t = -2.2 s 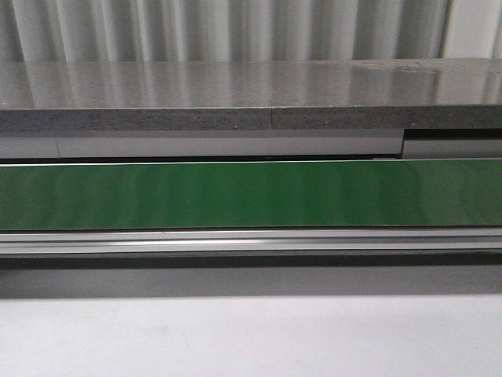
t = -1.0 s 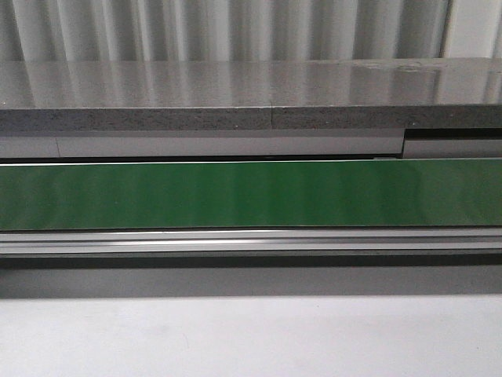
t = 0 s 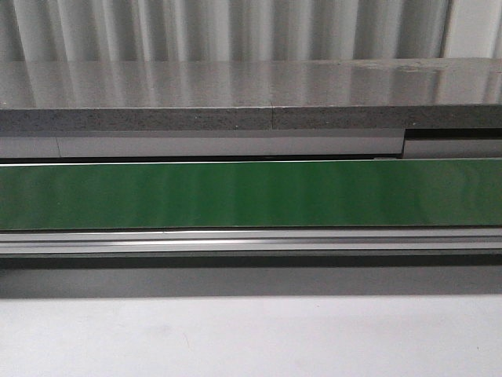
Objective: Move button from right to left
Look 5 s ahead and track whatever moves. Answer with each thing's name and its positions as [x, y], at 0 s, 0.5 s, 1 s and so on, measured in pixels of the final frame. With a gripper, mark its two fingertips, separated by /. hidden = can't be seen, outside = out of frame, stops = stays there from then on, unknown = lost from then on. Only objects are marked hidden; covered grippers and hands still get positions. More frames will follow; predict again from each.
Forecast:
yellow push button with blue base: hidden hidden hidden hidden hidden hidden hidden hidden hidden [493, 179] [469, 180]

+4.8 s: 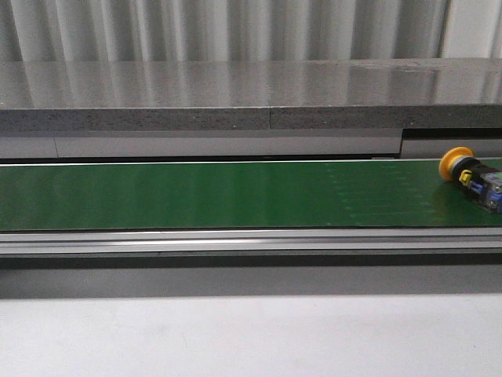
yellow push button with blue base: [480, 180] [454, 181] [427, 181] [398, 181] [370, 182] [342, 182] [312, 183] [282, 183] [254, 183] [229, 182] [210, 158]
robot's left gripper: outside outside outside outside outside outside outside/[26, 49] [149, 117]/[202, 106] [212, 179]/[267, 164] [219, 229]/[273, 218] [206, 197]/[240, 193]

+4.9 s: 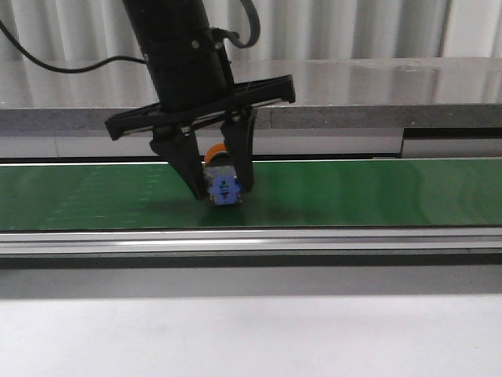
yellow push button with blue base: [223, 174] [143, 69] hidden hidden hidden hidden hidden hidden hidden hidden hidden
robot's left gripper: [215, 215]/[249, 210] [122, 100]/[156, 101] outside/[5, 85] outside outside outside outside outside outside outside outside

